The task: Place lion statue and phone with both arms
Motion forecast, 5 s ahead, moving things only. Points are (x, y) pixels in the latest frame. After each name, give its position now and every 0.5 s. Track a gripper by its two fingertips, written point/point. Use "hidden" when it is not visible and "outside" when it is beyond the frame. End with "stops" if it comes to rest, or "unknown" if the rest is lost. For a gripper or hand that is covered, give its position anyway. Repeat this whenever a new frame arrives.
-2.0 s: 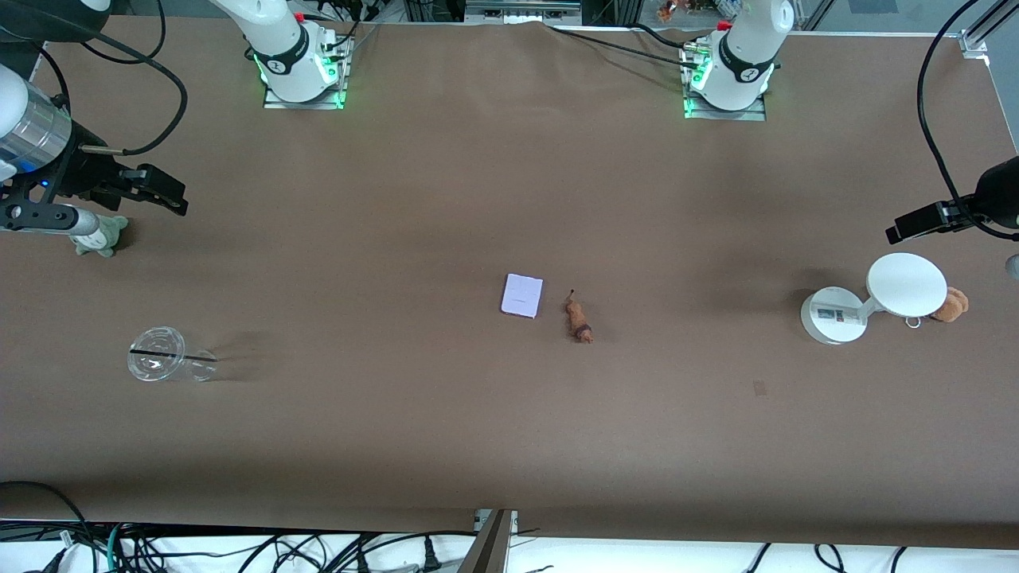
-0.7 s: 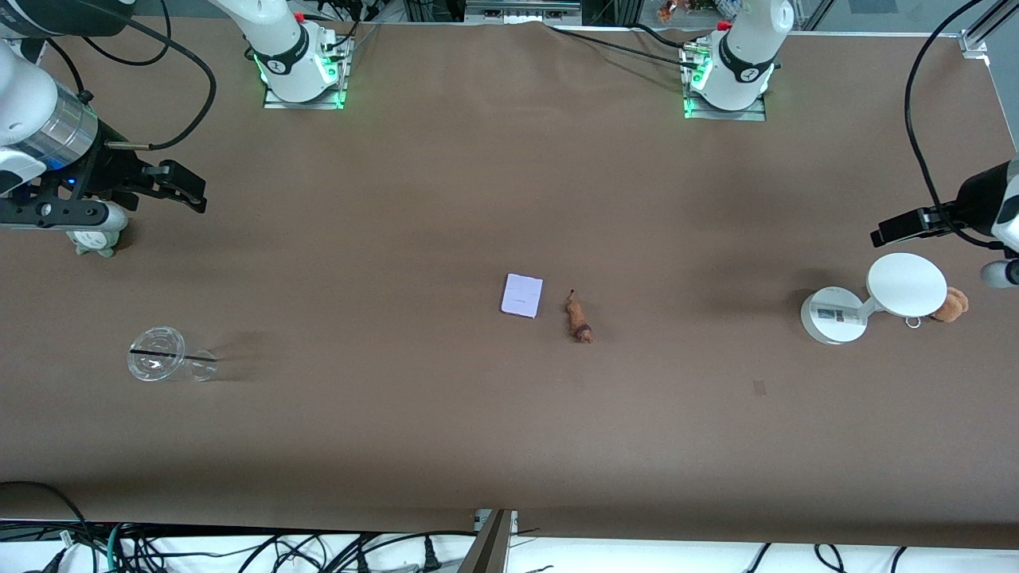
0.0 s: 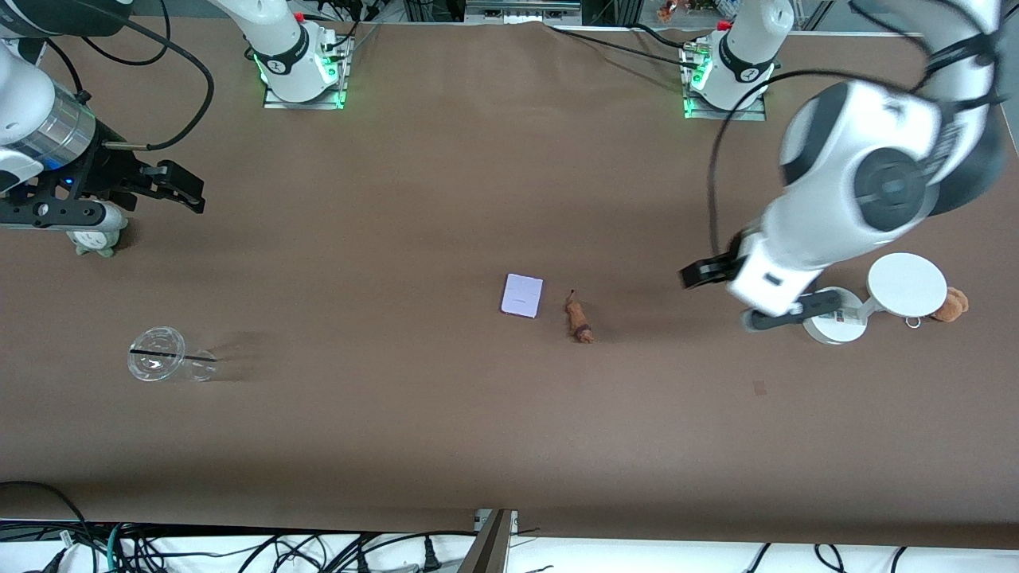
small brown lion statue: (580, 320) (580, 320) hidden hidden hidden hidden hidden hidden hidden (777, 315) (775, 314)
robot's left gripper: (692, 281)/(744, 268) (606, 316)/(652, 299) (561, 320)/(603, 306) (554, 326)/(594, 313) (558, 331)/(599, 320) (570, 332)/(588, 327) (577, 338)/(593, 333) (635, 363)/(652, 358) (748, 355)/(767, 351) (772, 332)/(789, 327) (768, 325)/(784, 322)
robot's right gripper: (137, 205)/(199, 208) (137, 205)/(199, 208) (137, 206)/(198, 208) (136, 206)/(198, 208) (174, 235)/(230, 235) (210, 239)/(264, 238) (316, 261)/(364, 269) (384, 276)/(426, 293) (462, 277)/(497, 298) (489, 272)/(523, 291) (501, 286)/(538, 299)

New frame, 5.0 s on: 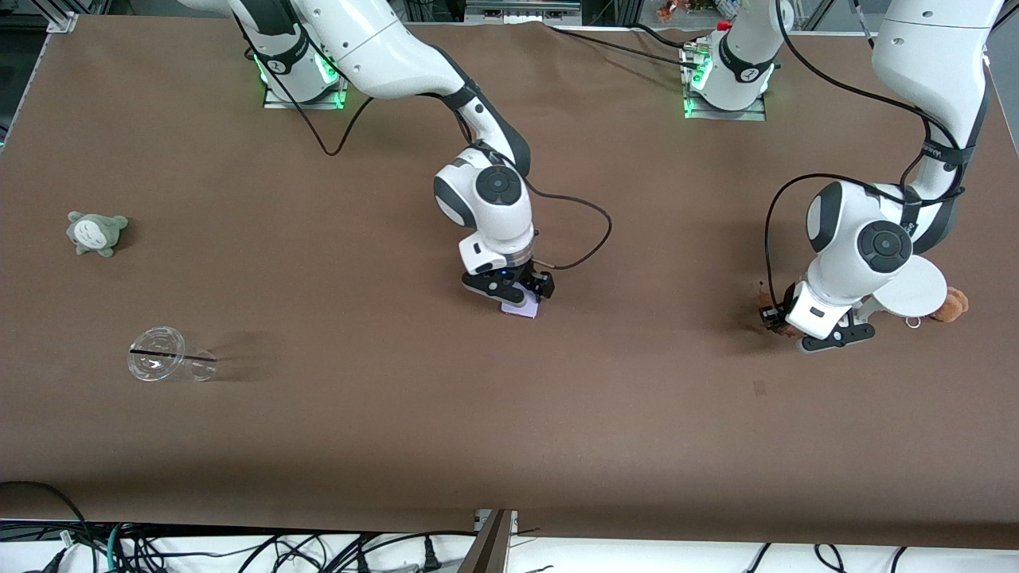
lavender folded phone: (522, 294) (522, 294) (520, 297) (488, 311) (414, 323) (357, 332) (315, 339) stops
robot's left gripper: (768, 325)/(784, 322) (777, 325)/(793, 322) (776, 323)/(792, 320) (776, 324)/(816, 317) (814, 300)/(863, 288) (877, 263)/(934, 247) (869, 238)/(928, 224) (859, 231)/(920, 221) stops
robot's right gripper: (501, 286)/(538, 299) (505, 288)/(544, 297) (504, 292)/(538, 299) (472, 303)/(508, 309) (392, 321)/(431, 321) (319, 336)/(356, 334) (296, 335)/(332, 336) (290, 332)/(331, 333) (248, 284)/(297, 285) (181, 189)/(238, 189) (148, 154)/(207, 152)

